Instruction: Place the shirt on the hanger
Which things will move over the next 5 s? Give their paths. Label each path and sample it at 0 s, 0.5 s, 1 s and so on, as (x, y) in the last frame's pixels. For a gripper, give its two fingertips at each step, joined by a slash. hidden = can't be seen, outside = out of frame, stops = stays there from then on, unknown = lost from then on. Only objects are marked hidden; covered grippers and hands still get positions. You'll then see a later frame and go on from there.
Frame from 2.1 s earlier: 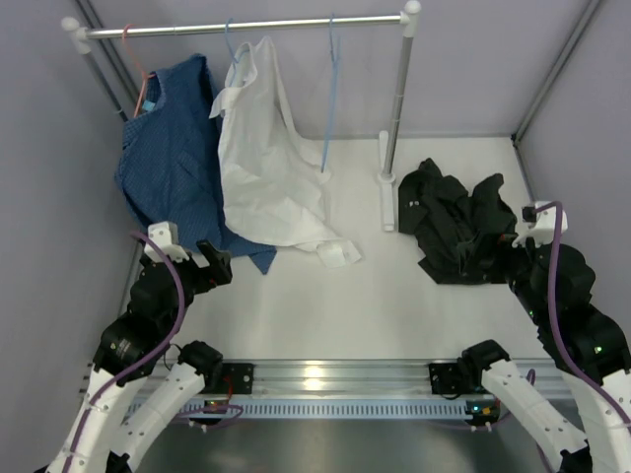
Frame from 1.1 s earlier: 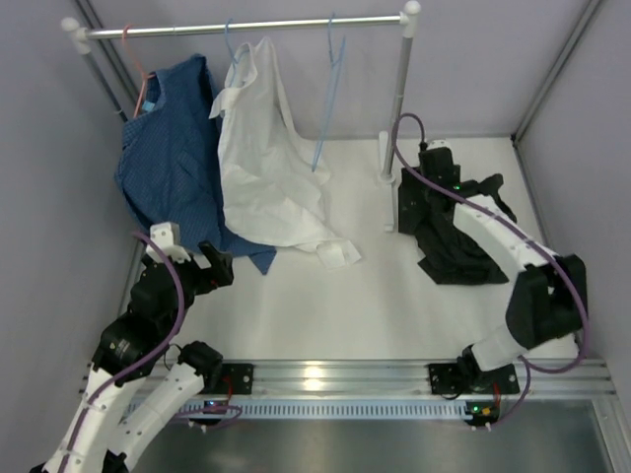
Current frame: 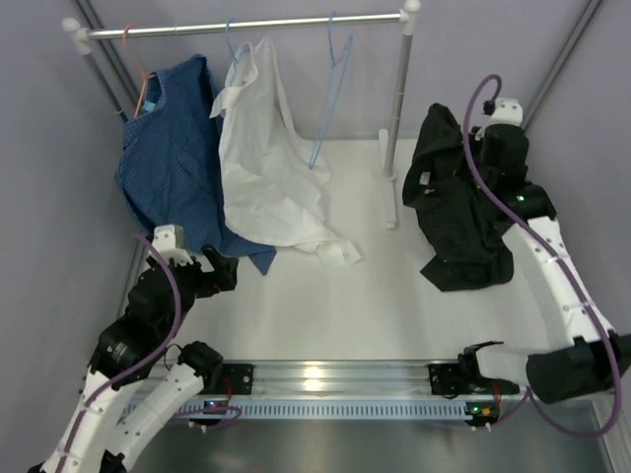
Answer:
black pinstriped shirt: (458, 204) (441, 221) (429, 247) (425, 252) (407, 251) (279, 246) (287, 340) (290, 338) (296, 323) (326, 285) (360, 285)
robot's left gripper: (200, 262)/(236, 257) (306, 268)/(331, 270) (370, 276)/(396, 281) (384, 264)/(399, 265) (351, 217)/(351, 217) (298, 210)/(298, 210) (363, 312)/(363, 312) (348, 276)/(348, 276) (347, 270)/(347, 270) (329, 199)/(329, 199) (336, 218)/(345, 225)
robot's right gripper: (461, 154)/(463, 154) (443, 196)/(444, 196) (436, 209)/(436, 209) (430, 207)/(431, 207) (413, 222)/(434, 222) (397, 248)/(410, 228) (379, 295)/(384, 269) (375, 289)/(384, 257) (352, 278)/(354, 273) (412, 192)/(413, 192) (420, 231)/(421, 231)

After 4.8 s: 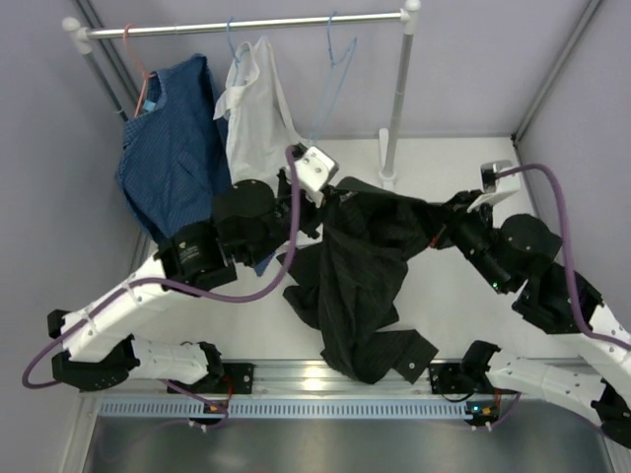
black pinstriped shirt: (359, 279) (364, 298) (364, 301) (363, 301) (363, 301) (365, 298) (327, 274) (306, 292) (298, 300) (295, 302) (291, 297)
robot's left gripper: (332, 188)/(336, 191) (326, 245)/(357, 257) (340, 276)/(358, 274) (351, 269)/(364, 265) (356, 264)/(365, 261) (350, 248)/(350, 248) (273, 172)/(273, 172) (247, 217)/(247, 217) (231, 233)/(231, 233) (221, 238)/(221, 238) (213, 232)/(213, 232)
robot's right gripper: (416, 203)/(417, 203) (413, 233)/(414, 233) (400, 232)/(401, 232) (401, 232)/(401, 232) (398, 233)/(398, 233) (398, 234)/(398, 234) (343, 238)/(343, 238) (332, 273)/(345, 253) (334, 256)/(355, 235) (313, 255)/(325, 240) (334, 236)/(334, 236)

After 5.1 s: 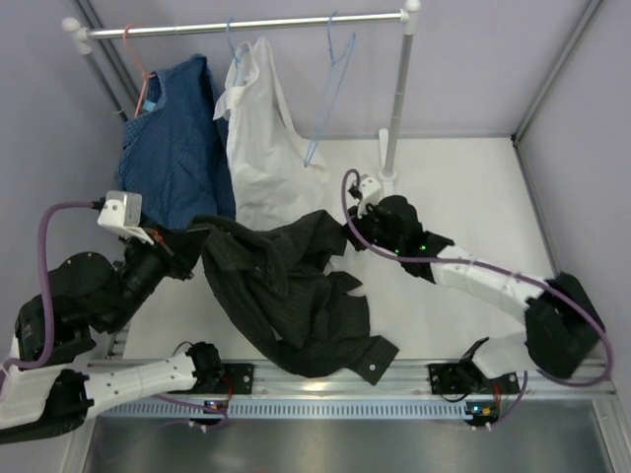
black pinstriped shirt: (290, 296) (340, 230) (382, 265) (386, 274) (386, 274) (387, 274) (389, 275) (390, 276) stops
robot's left gripper: (208, 228)/(208, 228) (258, 149)/(258, 149) (322, 215)/(322, 215) (334, 237)/(334, 237) (331, 229)/(331, 229) (319, 238)/(319, 238) (339, 265)/(346, 269) (325, 269)/(345, 276) (335, 279)/(348, 283) (337, 274)/(337, 274) (340, 275)/(340, 275)
robot's right gripper: (341, 229)/(341, 228) (468, 183)/(469, 183) (455, 238)/(477, 237) (367, 267)/(384, 257) (338, 262)/(355, 255) (371, 239)/(372, 239) (389, 250)/(390, 249) (384, 248)/(385, 248) (381, 243)/(382, 243) (380, 244)/(381, 243) (373, 227)/(394, 218)

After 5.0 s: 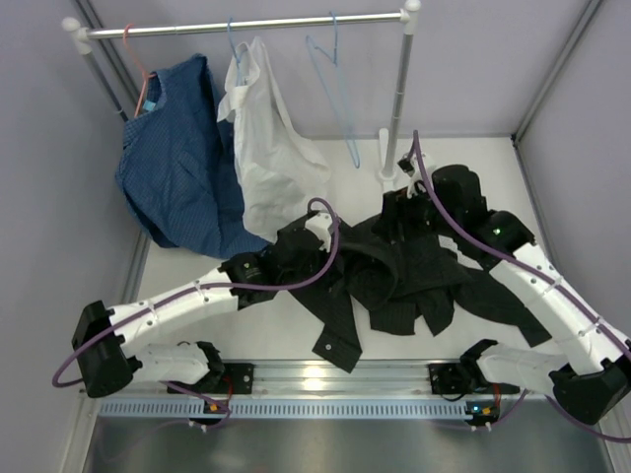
light blue wire hanger: (335, 90) (335, 89) (335, 88) (340, 84) (347, 75) (363, 77) (429, 201) (428, 269) (418, 282) (424, 273) (403, 267)
robot's left gripper: (340, 275)/(340, 275) (334, 276)/(334, 276) (328, 287)/(328, 287) (325, 291)/(325, 291) (325, 291)/(325, 291) (325, 287)/(325, 287) (331, 248)/(331, 248) (340, 236)/(340, 236) (343, 243)/(343, 243) (336, 248)/(336, 248) (340, 256)/(340, 256)
robot's right gripper: (373, 227)/(394, 218) (358, 152)/(384, 142) (347, 126)/(357, 122) (350, 127)/(351, 126) (356, 110)/(357, 110) (369, 99)/(369, 99) (449, 244)/(450, 244) (456, 318)/(456, 317) (448, 317)/(449, 317) (455, 305)/(456, 304) (431, 300)/(432, 299)

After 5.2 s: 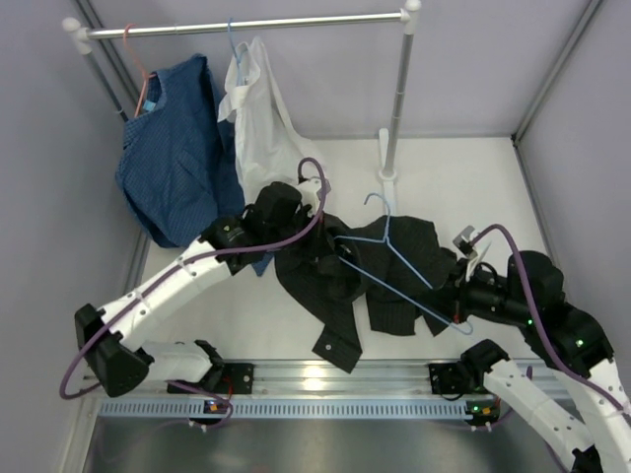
black pinstriped shirt: (388, 275) (374, 277) (360, 280) (345, 289) (337, 299) (342, 291) (342, 285) (342, 284) (340, 290) stops
light blue wire hanger: (392, 265) (361, 257) (347, 247) (338, 256) (333, 253) (337, 245) (339, 244) (348, 250) (355, 263) (356, 272) (356, 275)
robot's left gripper: (331, 252)/(331, 252) (316, 255)/(316, 255) (318, 253)/(318, 253) (329, 247)/(329, 247) (311, 250)/(311, 250) (309, 250)/(309, 250) (298, 229)/(325, 266) (285, 205)/(310, 251) (327, 230)/(333, 265) (326, 229)/(332, 260) (319, 231)/(325, 271)
robot's right gripper: (418, 295)/(419, 294) (391, 282)/(392, 281) (375, 263)/(375, 262) (367, 271)/(367, 270) (358, 274)/(358, 273) (351, 274)/(351, 273) (353, 272)/(353, 271) (361, 275)/(361, 275) (374, 291)/(374, 291) (376, 299)/(376, 299) (376, 300)/(376, 299)

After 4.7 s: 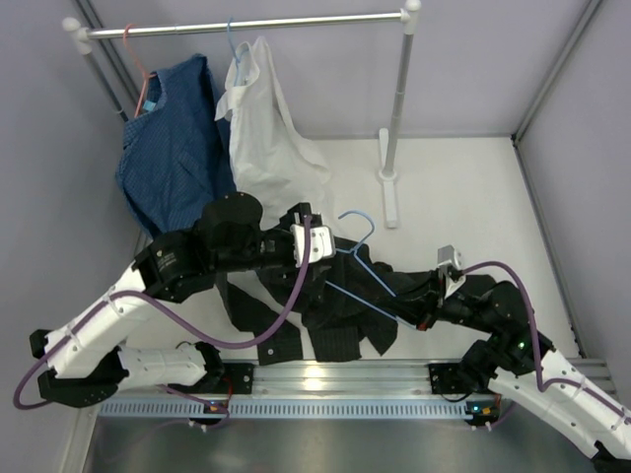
black pinstriped shirt: (338, 294) (339, 296) (340, 298) (340, 299) (340, 300) (338, 300) (332, 294) (328, 292) (329, 292) (348, 292) (357, 293)
light blue wire hanger: (356, 274) (356, 276) (356, 279) (353, 283) (351, 288) (343, 283) (339, 252) (325, 232) (323, 225) (321, 242) (330, 251)
robot's left gripper: (323, 230)/(329, 266) (316, 234)/(321, 271) (332, 248)/(332, 261) (336, 263)/(335, 268) (338, 269)/(338, 273) (336, 270)/(336, 274) (317, 234)/(319, 238) (312, 226)/(314, 229) (310, 222)/(312, 224) (303, 243)/(305, 245) (315, 251)/(316, 254)
robot's right gripper: (376, 300)/(376, 299) (376, 301)/(376, 301) (376, 304)/(376, 303) (376, 307)/(376, 306) (373, 308)/(373, 307) (373, 311)/(375, 290) (385, 292)/(394, 271) (359, 281)/(368, 273) (342, 289)/(343, 288) (387, 231)/(388, 230) (402, 234)/(403, 234)

